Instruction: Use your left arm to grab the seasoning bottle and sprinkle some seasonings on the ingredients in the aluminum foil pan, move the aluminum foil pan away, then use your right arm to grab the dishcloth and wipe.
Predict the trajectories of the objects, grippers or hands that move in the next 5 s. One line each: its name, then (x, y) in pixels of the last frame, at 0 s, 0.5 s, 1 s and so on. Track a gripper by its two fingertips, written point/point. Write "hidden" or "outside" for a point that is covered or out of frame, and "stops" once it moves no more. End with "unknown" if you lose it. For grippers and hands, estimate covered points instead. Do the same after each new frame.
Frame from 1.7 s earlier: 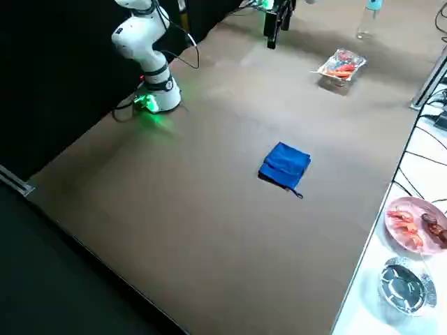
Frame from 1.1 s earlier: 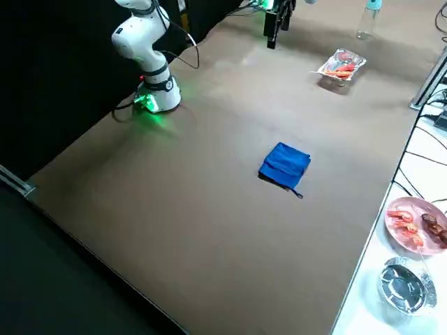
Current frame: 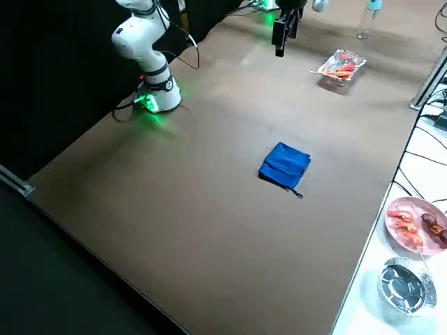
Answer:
robot's left gripper: outside (386, 8)/(370, 3) (385, 13)/(370, 8) (383, 14)/(369, 9) (380, 14)/(369, 10) (379, 13)/(371, 10) (377, 13)/(370, 10) (375, 13)/(372, 11) (375, 13)/(372, 11) (379, 7)/(375, 6) (378, 1)/outside

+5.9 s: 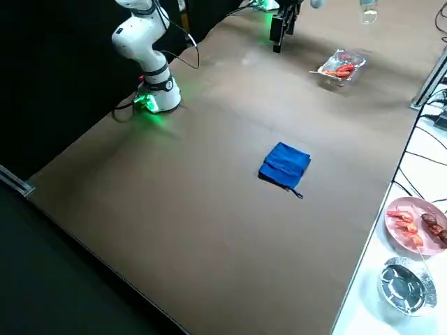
clear seasoning bottle with blue cap: (369, 7) (369, 10) (369, 13) (369, 16) (366, 16) (364, 17) (362, 20) (361, 23) (360, 23) (360, 20) (363, 15)
robot's left gripper: outside outside outside (375, 3)/(370, 3) (371, 1)/(366, 2) (369, 4)/(364, 4) (368, 8)/(363, 9) (366, 12)/(361, 12) (365, 12)/(361, 13) (364, 13)/(360, 13) (372, 1)/(367, 0)
robot's right gripper: (277, 51)/(288, 34) (277, 51)/(288, 34) (277, 51)/(288, 34) (277, 51)/(288, 34) (277, 51)/(288, 34) (277, 51)/(288, 34) (277, 51)/(288, 34) (280, 50)/(290, 33) (282, 49)/(292, 33) (286, 62)/(295, 46) (281, 90)/(290, 73)

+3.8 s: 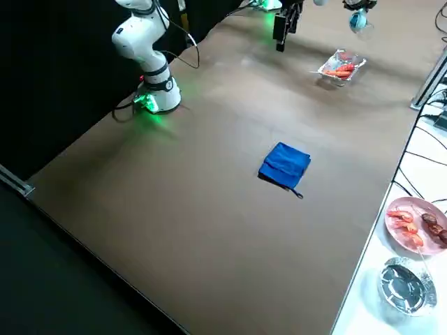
clear seasoning bottle with blue cap: (360, 24) (360, 21) (360, 18) (369, 10) (377, 4) (376, 7) (376, 9) (375, 13) (374, 16) stops
blue dishcloth: (284, 166) (284, 166) (284, 166) (284, 166) (284, 166) (284, 166) (284, 166) (284, 166) (284, 166) (285, 163) (288, 149)
robot's left gripper: (366, 12)/(361, 12) (365, 12)/(361, 13) (364, 9)/(359, 9) outside outside outside (382, 3)/(378, 2) (381, 8)/(377, 7) (380, 12)/(376, 11) (381, 12)/(376, 11) (388, 11)/(373, 8)
robot's right gripper: (281, 50)/(291, 33) (284, 54)/(293, 37) (285, 76)/(294, 60) (285, 113)/(294, 96) (290, 147)/(298, 132) (290, 159)/(297, 146) (289, 164)/(295, 154) (288, 165)/(293, 156) (288, 164)/(291, 157) (288, 162)/(290, 160) (287, 154)/(287, 153)

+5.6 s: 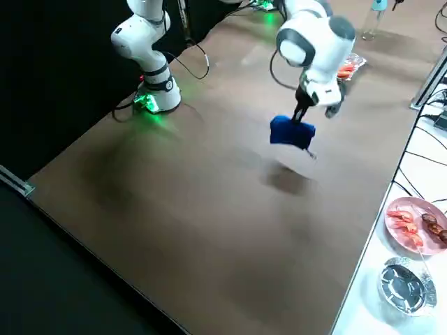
blue dishcloth: (292, 133) (295, 103) (298, 73) (296, 73) (295, 73) (295, 73) (294, 73) (293, 73) (293, 73) (295, 70) (297, 68)
robot's left gripper: (389, 11)/(373, 7) outside outside (356, 3)/outside (350, 18)/(354, 10) (353, 38)/(357, 30) (351, 55)/(355, 46) (349, 58)/(351, 53) (348, 57)/(349, 55) (348, 57)/(348, 56) (349, 52)/(349, 52)
robot's right gripper: (297, 118)/(297, 116) (300, 84)/(300, 83) (299, 60)/(299, 59) (297, 60)/(298, 59) (297, 60)/(298, 59) (297, 61)/(297, 59) (295, 61)/(295, 59) (295, 60)/(295, 59) (295, 60)/(295, 59) (296, 58)/(296, 57) (299, 55)/(299, 54)

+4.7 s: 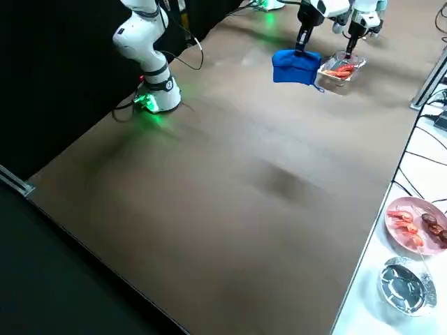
aluminum foil pan with shrimp: (342, 68) (343, 61) (329, 52) (312, 45) (295, 48) (287, 49) (281, 50) stops
blue dishcloth: (296, 68) (297, 68) (302, 71) (309, 73) (315, 76) (320, 79) (325, 82) (326, 83) (329, 79) (330, 77) (330, 82)
robot's left gripper: (349, 56)/(349, 56) (349, 47)/(349, 47) (348, 41)/(348, 41) (323, 31)/(323, 31) (305, 34)/(306, 33) (296, 35)/(296, 34) (291, 36)/(294, 32) (309, 32)/(314, 25) (340, 22)/(346, 13) (356, 5)/outside outside
robot's right gripper: (298, 55)/(298, 54) (300, 57)/(300, 56) (309, 57)/(309, 56) (311, 62)/(311, 61) (317, 65)/(318, 64) (326, 67)/(327, 66) (329, 71)/(330, 71) (331, 74)/(331, 73) (330, 75)/(331, 75) (334, 66)/(335, 65) (333, 64)/(334, 63)

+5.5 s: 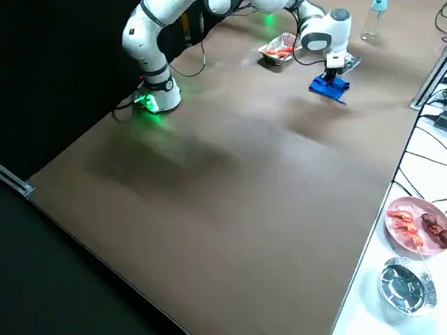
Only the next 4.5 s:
blue dishcloth: (329, 87) (331, 77) (331, 73) (329, 79) (326, 85) (319, 90) (309, 93) (300, 106) (296, 148) (285, 162)
robot's right gripper: (332, 82)/(333, 81) (333, 78)/(334, 77) (334, 61)/(335, 60) (331, 72)/(332, 71) (328, 82)/(329, 81) (328, 65)/(329, 65) (320, 64)/(321, 63) (303, 92)/(304, 91) (296, 148)/(296, 147) (285, 160)/(286, 159)

